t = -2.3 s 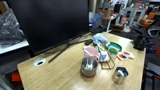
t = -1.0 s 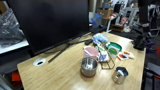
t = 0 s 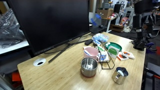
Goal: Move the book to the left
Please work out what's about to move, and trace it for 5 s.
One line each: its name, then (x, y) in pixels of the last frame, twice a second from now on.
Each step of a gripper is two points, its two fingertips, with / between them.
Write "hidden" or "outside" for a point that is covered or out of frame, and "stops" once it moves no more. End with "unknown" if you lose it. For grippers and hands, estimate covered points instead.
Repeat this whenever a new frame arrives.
white and green book: (113, 52) (113, 52) (113, 52) (113, 52) (113, 52) (113, 52) (113, 52) (113, 52) (113, 50) (114, 46) (114, 42)
gripper: (149, 33)/(140, 36) (133, 39)/(125, 42) (129, 41)/(121, 45) (128, 42)/(121, 46) (122, 43)/(115, 47) (121, 46)/(115, 49) (118, 47)/(113, 51) (117, 48)/(113, 51) (116, 50)/(114, 51) (115, 49)/(114, 50) (116, 42)/(115, 42)

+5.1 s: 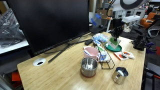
white and green book: (114, 42) (114, 44) (114, 46) (110, 61) (108, 73) (109, 78) (107, 78) (105, 78) stops
gripper: (116, 40)/(115, 41) (119, 33)/(118, 33) (117, 44)/(116, 45) (111, 61)/(110, 62) (110, 69)/(109, 70) (111, 73)/(110, 75) (109, 74)/(108, 76) (107, 74)/(106, 76) (107, 73)/(106, 76) (109, 68)/(104, 77) (109, 59)/(104, 68)

